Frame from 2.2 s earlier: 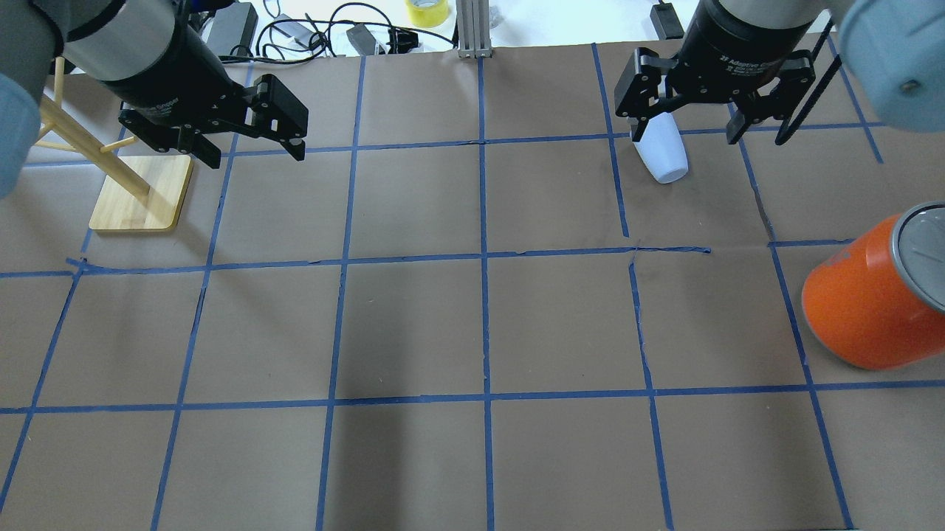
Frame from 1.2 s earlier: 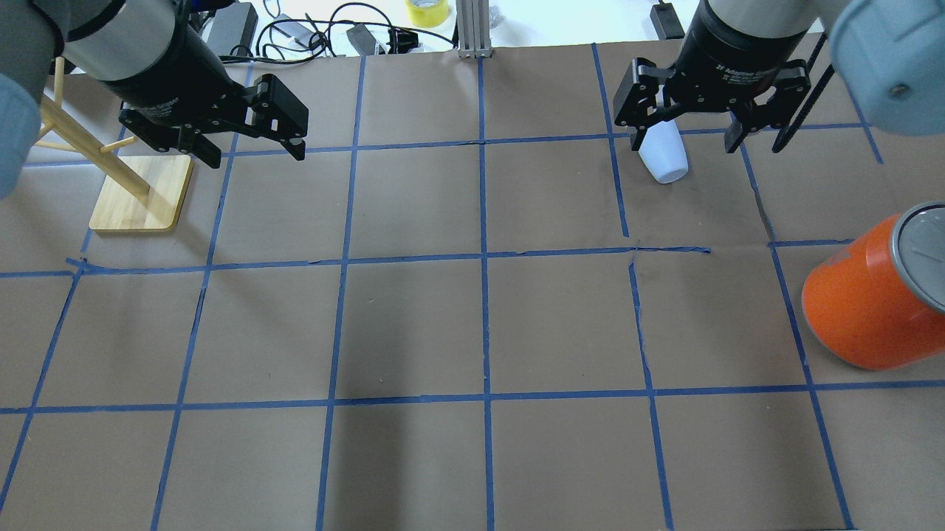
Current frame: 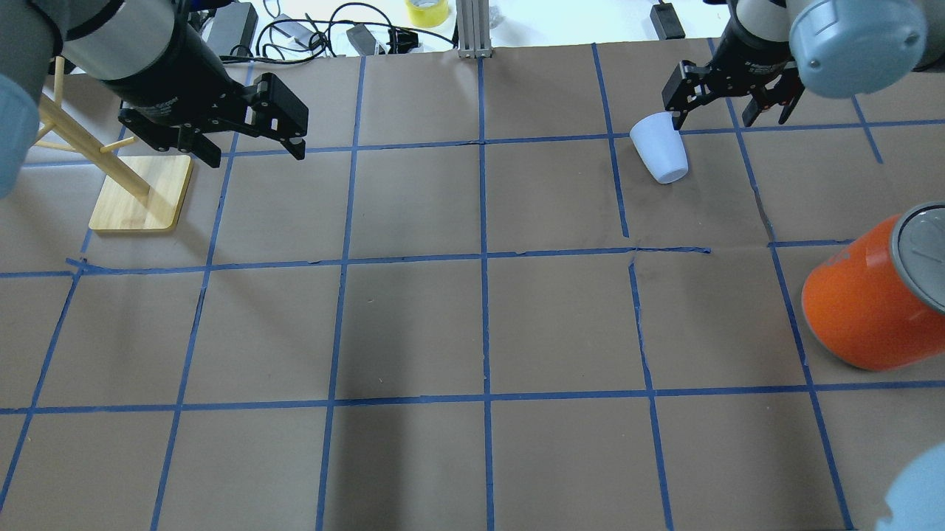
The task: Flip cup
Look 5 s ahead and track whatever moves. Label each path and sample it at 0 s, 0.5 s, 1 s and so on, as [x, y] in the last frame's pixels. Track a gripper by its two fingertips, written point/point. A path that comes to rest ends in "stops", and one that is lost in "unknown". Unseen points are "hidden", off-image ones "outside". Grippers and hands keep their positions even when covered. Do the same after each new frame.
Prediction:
light blue cup: [660, 148] [660, 148] [660, 148] [660, 148] [660, 148] [661, 146] [663, 143] [655, 114] [551, 109] [461, 135] [421, 174]
robot's right gripper: [679, 124]/[744, 122] [658, 138]/[713, 133] [648, 142]/[698, 133] [642, 154]/[690, 145] [643, 171]/[690, 160] [646, 177]/[690, 166] [652, 176]/[683, 169] [646, 151]/[679, 143] [547, 149]/[579, 132] [480, 166]/[497, 136] [445, 197]/[449, 164]

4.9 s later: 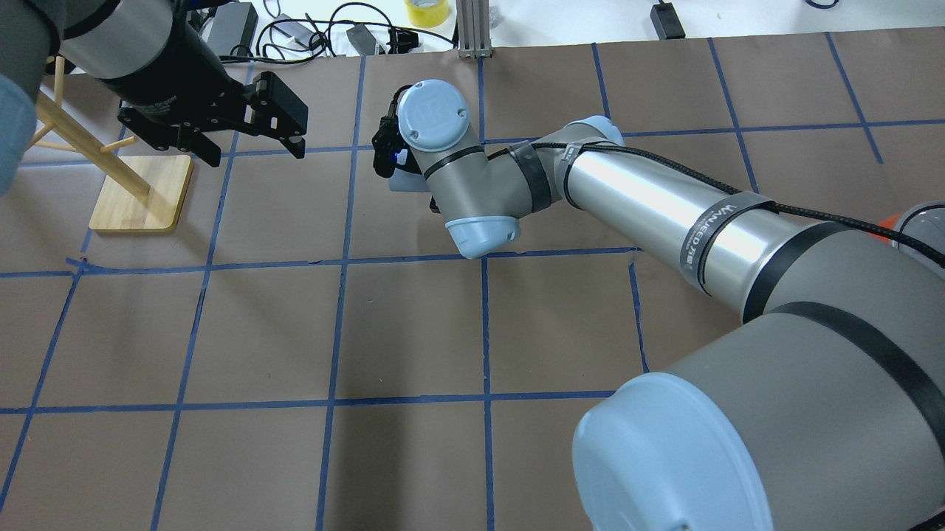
light blue cup: [422, 168] [419, 204] [419, 220] stops
robot's left gripper: [223, 160]/[299, 151] [224, 160]/[300, 151] [224, 160]/[300, 152] [225, 162]/[301, 153] [225, 163]/[301, 153] [226, 163]/[302, 154] [235, 175]/[309, 165] [277, 196]/[342, 180] [301, 221]/[352, 207] [342, 231]/[379, 218] [382, 223]/[407, 204]
robot's right gripper: [447, 193]/[453, 160] [444, 223]/[444, 191] [445, 238]/[444, 206] [440, 243]/[440, 211] [442, 250]/[441, 211] [442, 252]/[441, 203] [450, 230]/[455, 178] [517, 168]/[555, 127] [626, 125]/[688, 110] [650, 152]/[724, 153] [631, 167]/[705, 181]

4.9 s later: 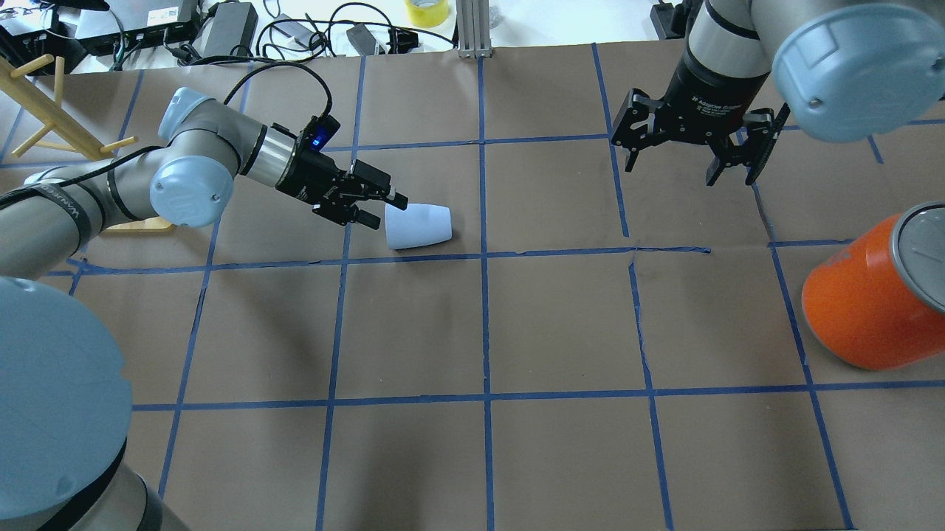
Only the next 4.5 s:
light blue cup: [416, 224] [416, 224] [415, 217] [393, 166] [330, 146] [270, 158] [268, 174] stops
robot's left gripper: [379, 223]/[405, 204] [392, 220]/[414, 202] [407, 206]/[410, 204] [393, 151]/[395, 149] [338, 130]/[341, 129] [287, 154]/[290, 154] [282, 169]/[284, 170] [266, 163]/[293, 168] [236, 139]/[296, 146] [227, 151]/[298, 157]

